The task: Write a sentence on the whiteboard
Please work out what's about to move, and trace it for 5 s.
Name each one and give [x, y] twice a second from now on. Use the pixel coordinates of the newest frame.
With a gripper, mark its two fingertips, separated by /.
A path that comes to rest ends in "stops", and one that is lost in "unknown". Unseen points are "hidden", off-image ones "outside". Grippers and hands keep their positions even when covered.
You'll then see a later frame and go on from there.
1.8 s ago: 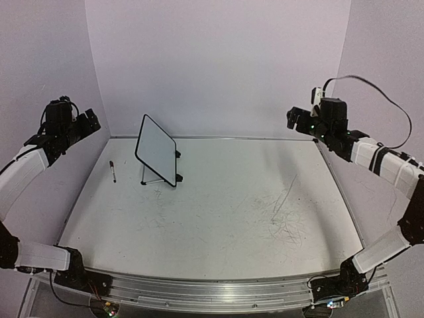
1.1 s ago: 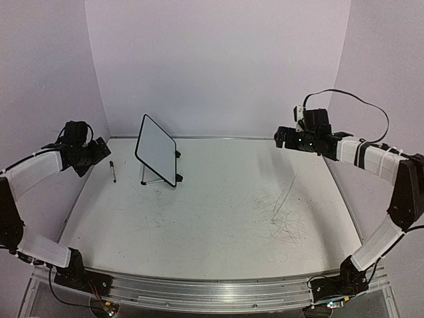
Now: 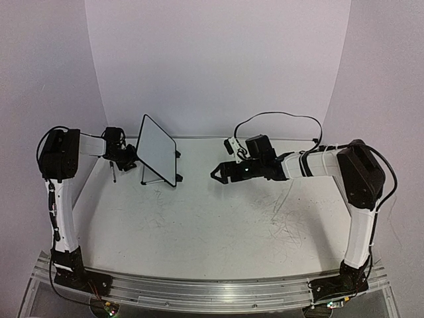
black-framed whiteboard on stand: [156, 151] [158, 151] [179, 158] [206, 170] [224, 180] [224, 180] [224, 180] [224, 180] [224, 181] [233, 182] [238, 182]
left gripper: [136, 166]/[138, 158] [141, 164]/[142, 160] [158, 168]/[159, 164] [184, 176]/[185, 172] [201, 181]/[203, 177] [191, 172]/[198, 166] [176, 175]/[185, 170] [165, 179]/[175, 173] [159, 181]/[169, 175] [155, 196]/[166, 189] [155, 201]/[166, 193]
right gripper: [212, 177]/[211, 174] [215, 174]/[215, 170] [219, 174]/[217, 171] [235, 182]/[234, 177] [248, 187]/[247, 182] [251, 187]/[248, 183] [251, 189]/[247, 185] [250, 192]/[247, 188] [253, 198]/[249, 194] [258, 213]/[255, 208] [257, 221]/[251, 218]

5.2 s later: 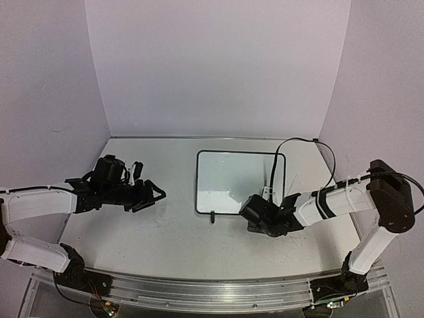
white marker: hidden hidden hidden [113, 173] [113, 173] [114, 172] [118, 165] [122, 158] [138, 155] [162, 154] [182, 158]
red marker cap: hidden hidden hidden hidden hidden hidden hidden [125, 140] [140, 138] [166, 134] [185, 135]
left gripper: [154, 203]/[166, 195] [152, 203]/[163, 194] [149, 202]/[162, 193] [122, 180]/[135, 174] [108, 173]/[124, 168] [107, 174]/[123, 171] [114, 168]/[124, 165] [121, 162]/[124, 159] [138, 159]/[139, 157] [162, 159]/[162, 157] [181, 161]/[181, 158]
right gripper: [257, 224]/[250, 222] [260, 225]/[253, 223] [257, 218]/[253, 211] [255, 211]/[251, 203] [258, 206]/[254, 198] [260, 203]/[257, 196] [250, 199]/[248, 193] [240, 195]/[239, 191] [222, 181]/[221, 177] [198, 161]/[198, 157] [181, 149]/[182, 146]

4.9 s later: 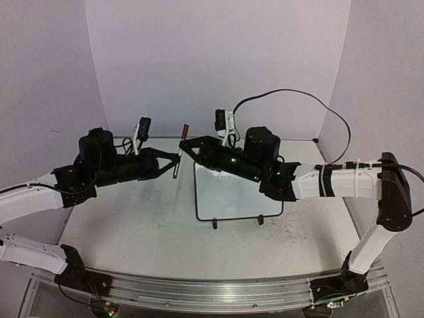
white marker: [180, 154] [187, 168] [195, 182] [202, 197] [207, 187] [213, 177] [218, 167] [222, 157] [226, 147] stops
red marker cap: [185, 131] [187, 146] [190, 161] [192, 176] [196, 167] [200, 159] [202, 149] [204, 140] [205, 131] stops
left gripper: [179, 160]/[180, 157] [185, 163]/[186, 160] [192, 166]/[192, 163] [198, 170]/[199, 166] [200, 163]/[201, 160] [203, 156]/[204, 153] [205, 149]/[205, 145] [207, 140]/[206, 136] [208, 131]/[208, 127] stops
right gripper: [180, 146]/[181, 142] [185, 160]/[186, 156] [190, 174]/[191, 170] [195, 187]/[195, 184] [201, 185]/[203, 181] [207, 183]/[211, 178] [212, 174]/[217, 169] [216, 161]/[220, 156] [221, 148]/[223, 144] [222, 142]/[224, 139] [220, 142]/[222, 139]

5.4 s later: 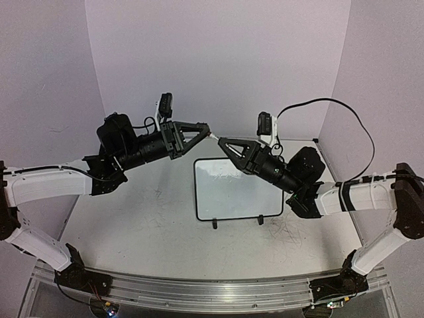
white marker: [225, 145] [233, 173] [251, 168] [258, 165] [263, 163] [260, 166] [251, 174] [243, 180] [234, 179] [224, 178] [220, 178]
red marker cap: [205, 131] [169, 125] [167, 175] [170, 198] [172, 214] [175, 212] [177, 210] stops
left gripper: [209, 131]/[208, 127] [172, 125]/[170, 121] [169, 177]/[170, 173] [171, 201]/[172, 197] [172, 217]/[174, 213] [175, 205]/[177, 200] [178, 180]/[181, 176] [182, 161]/[186, 156] [189, 164]/[194, 158] [195, 169]/[197, 164] [196, 172]/[199, 167]
right gripper: [219, 142]/[221, 139] [232, 175]/[234, 171] [250, 170]/[252, 166] [256, 167]/[259, 163] [261, 166]/[263, 162] [257, 168]/[260, 164] [247, 175]/[250, 171] [237, 180]/[240, 177] [227, 179]/[230, 176] [217, 178]/[220, 175] [214, 178]/[217, 174]

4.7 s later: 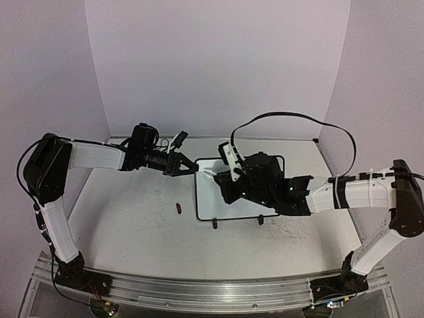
white marker: [220, 178] [220, 178] [221, 179] [218, 186] [218, 185] [217, 185] [224, 188] [227, 191] [224, 196] [223, 193] [222, 193]
left gripper: [197, 171]/[199, 166] [197, 172]/[200, 167] [200, 172]/[201, 168] [201, 171]/[202, 168] [202, 171]/[203, 168] [202, 172]/[203, 168] [203, 175]/[205, 171] stops
right gripper: [214, 178]/[217, 175] [214, 178]/[217, 174] [214, 179]/[217, 176] [211, 185]/[214, 183] [211, 185]/[214, 182] [210, 184]/[213, 182] [218, 189]/[221, 185] [220, 192]/[223, 189] [218, 196]/[221, 193] [217, 193]/[220, 191] [215, 193]/[218, 190]

